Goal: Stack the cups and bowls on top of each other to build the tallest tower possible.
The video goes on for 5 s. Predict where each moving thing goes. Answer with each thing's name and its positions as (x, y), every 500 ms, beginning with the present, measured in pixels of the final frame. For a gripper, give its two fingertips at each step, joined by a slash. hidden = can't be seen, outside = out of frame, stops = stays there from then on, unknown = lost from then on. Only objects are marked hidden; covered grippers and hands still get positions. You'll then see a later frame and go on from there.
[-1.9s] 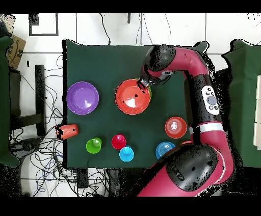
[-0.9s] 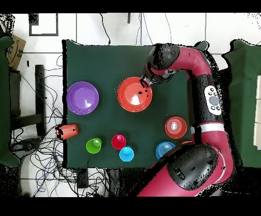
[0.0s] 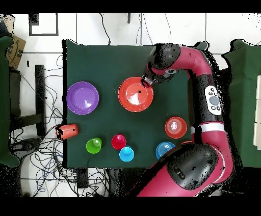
gripper: (145, 85)/(145, 85) (143, 88)/(148, 83) (143, 88)/(148, 83) (149, 87)/(153, 82) (161, 90)/(166, 85) (161, 90)/(167, 83) (154, 86)/(159, 79) (147, 91)/(152, 84) (140, 95)/(145, 88) (133, 99)/(139, 92) (130, 101)/(136, 95)

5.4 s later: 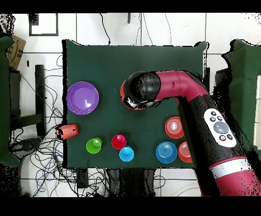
gripper: (131, 102)/(136, 96) (132, 105)/(138, 98) (133, 108)/(138, 102) (133, 110)/(139, 104) (134, 112)/(140, 106) (132, 113)/(137, 107) (127, 112)/(133, 106) (123, 114)/(129, 108) (123, 117)/(129, 112) (127, 120)/(134, 114) (129, 122)/(135, 117)

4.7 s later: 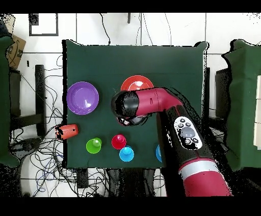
gripper: (128, 121)/(135, 115) (129, 124)/(135, 118) (129, 126)/(135, 120) (129, 126)/(135, 121) (130, 126)/(136, 121) (130, 129)/(136, 124) (126, 128)/(132, 122) (119, 124)/(124, 118) (117, 122)/(121, 114) (116, 122)/(119, 114) (115, 122)/(118, 113)

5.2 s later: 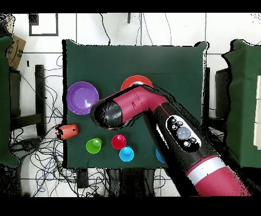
gripper: (114, 122)/(117, 113) (107, 120)/(109, 112) (104, 117)/(107, 109) (109, 118)/(111, 109) (115, 119)/(117, 111) (114, 121)/(116, 113) (115, 122)/(116, 114) (121, 125)/(119, 117) (121, 128)/(118, 119) (116, 128)/(112, 120) (117, 127)/(112, 120)

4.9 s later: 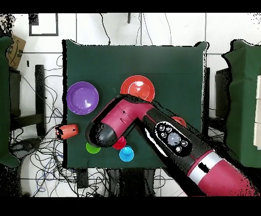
gripper: (115, 127)/(111, 120) (118, 127)/(114, 120) (121, 130)/(117, 123) (123, 132)/(119, 125) (124, 136)/(120, 129) (124, 139)/(120, 132) (124, 143)/(119, 136) (125, 144)/(121, 137) (127, 146)/(123, 139) (124, 148)/(120, 141) (123, 148)/(119, 142)

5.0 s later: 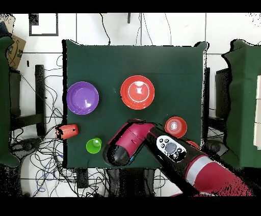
gripper: (123, 148)/(119, 142) (126, 150)/(122, 144) (127, 151)/(123, 144) (127, 153)/(122, 146) (121, 153)/(117, 147) (119, 154)/(115, 148) (123, 155)/(118, 149) (124, 156)/(120, 150) (121, 156)/(121, 155) stops

